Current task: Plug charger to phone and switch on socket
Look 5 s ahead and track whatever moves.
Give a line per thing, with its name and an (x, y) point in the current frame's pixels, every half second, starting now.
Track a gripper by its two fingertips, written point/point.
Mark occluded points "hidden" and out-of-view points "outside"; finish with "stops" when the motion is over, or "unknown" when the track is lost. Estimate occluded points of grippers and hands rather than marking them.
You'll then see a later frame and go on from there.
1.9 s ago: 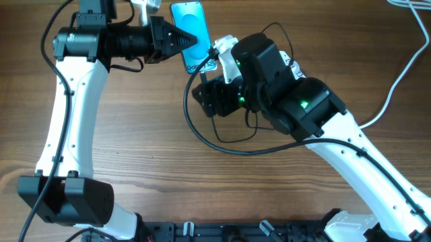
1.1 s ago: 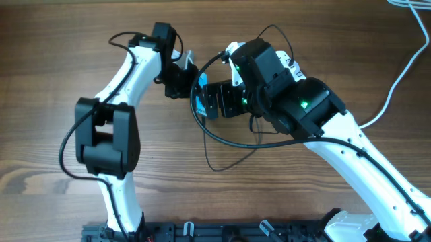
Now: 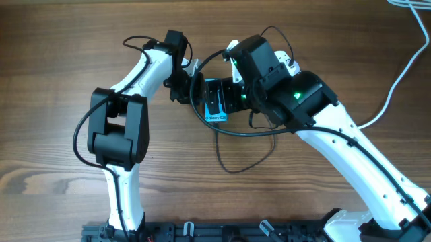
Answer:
robot's left gripper: (201, 103)/(208, 101) (180, 82)/(208, 77) (147, 57)/(183, 48) stops
robot's right gripper: (205, 95)/(241, 88) (276, 63)/(310, 73) (319, 50)/(349, 65) (307, 69)/(336, 79) (303, 72)/(331, 82) (301, 71)/(330, 81) (301, 72)/(329, 82) (299, 76)/(328, 86) (318, 59)/(351, 73) (316, 105)/(353, 117) (333, 137)/(370, 146)

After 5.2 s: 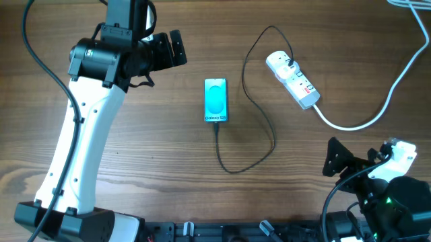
robot's left gripper: (146, 58)/(182, 49) (146, 58)/(182, 49) (146, 58)/(182, 49) (146, 58)/(182, 49) (146, 58)/(182, 49) (146, 58)/(182, 49) (146, 58)/(182, 49) (146, 58)/(182, 49) (146, 58)/(182, 49) (145, 60)/(182, 51) (144, 80)/(181, 71)
robot's right gripper: (332, 140)/(369, 150) (321, 149)/(357, 152) (317, 155)/(353, 156) (300, 133)/(337, 123) (296, 134)/(334, 119) (301, 126)/(340, 117) (310, 125)/(348, 121) stops

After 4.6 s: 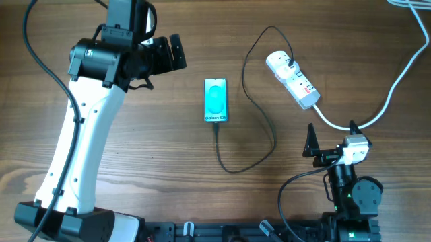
robot's left gripper: (145, 63)/(182, 54) (143, 84)/(179, 75) (128, 105)/(162, 97) (130, 124)/(164, 126) (128, 127)/(163, 133) (127, 123)/(162, 129) (120, 129)/(154, 128) (118, 128)/(153, 129) stops

